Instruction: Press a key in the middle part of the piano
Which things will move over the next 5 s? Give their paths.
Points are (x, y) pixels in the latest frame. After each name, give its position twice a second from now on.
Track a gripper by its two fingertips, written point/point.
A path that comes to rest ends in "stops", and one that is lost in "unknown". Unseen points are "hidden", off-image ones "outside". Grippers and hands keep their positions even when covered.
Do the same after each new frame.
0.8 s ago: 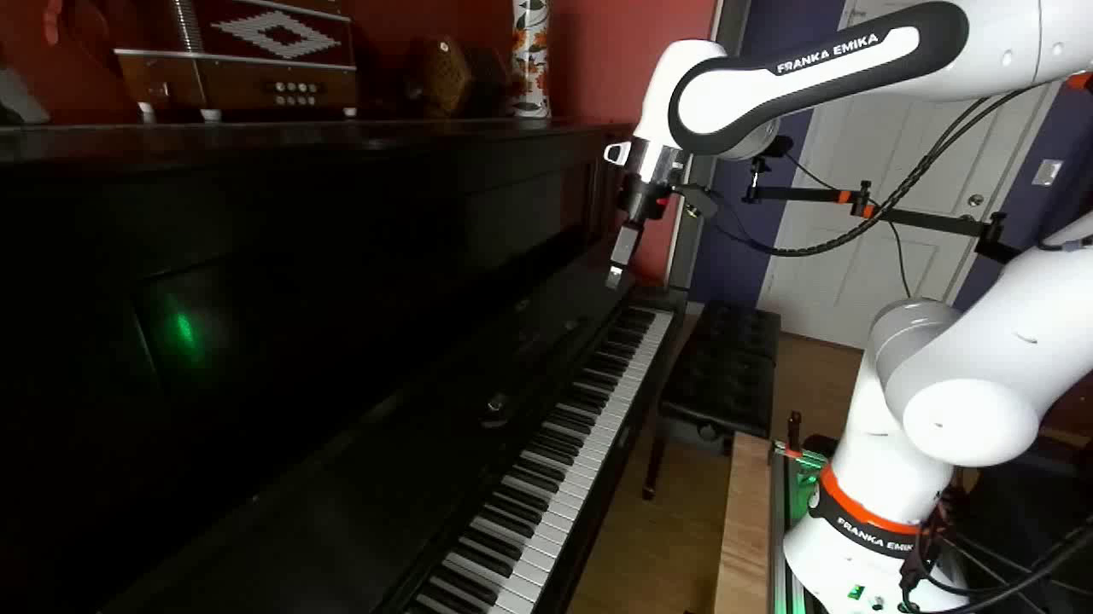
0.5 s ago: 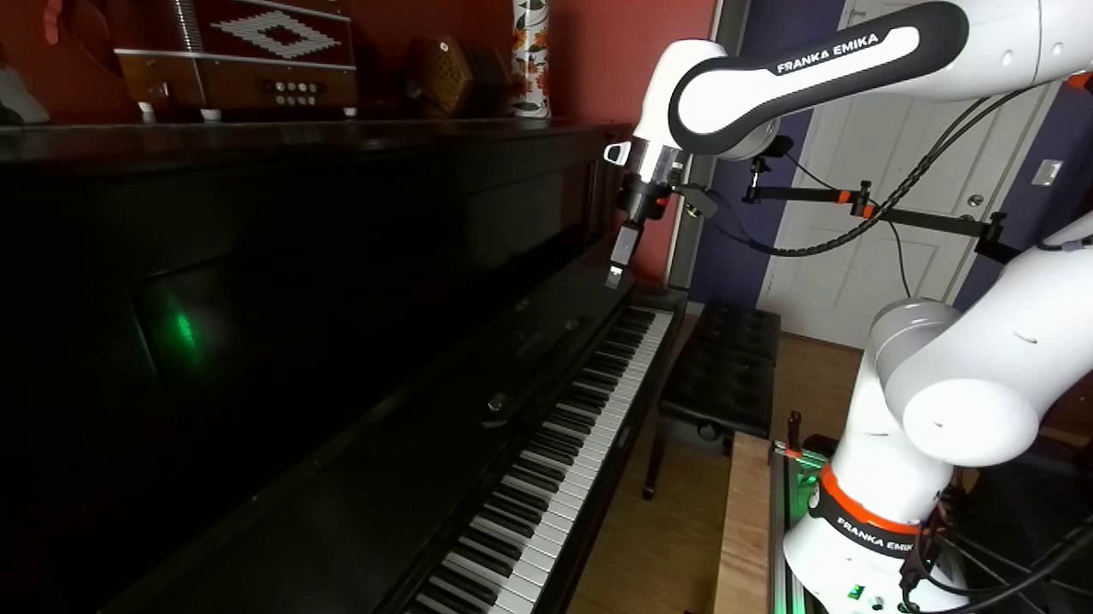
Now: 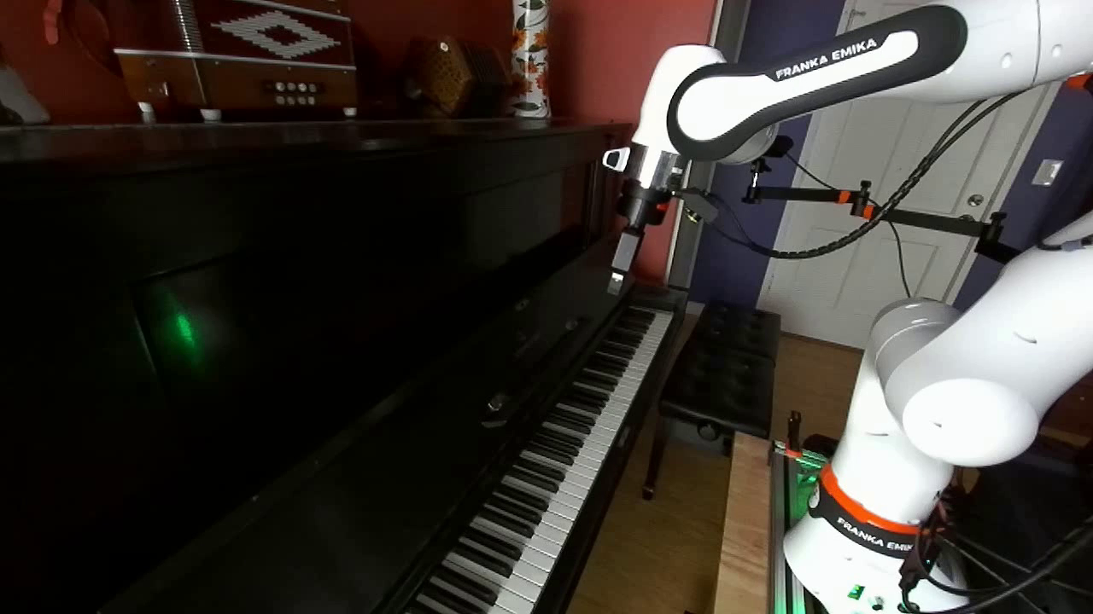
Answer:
gripper: (619, 278)/(613, 294) (629, 329)/(625, 351) (627, 325)/(622, 348) (629, 355)/(622, 376) (611, 387)/(606, 396) (593, 403)/(593, 403) (585, 415)/(585, 415) (576, 420)/(576, 420) (569, 425)/(569, 425) (569, 427)/(569, 427) (566, 418)/(564, 422)

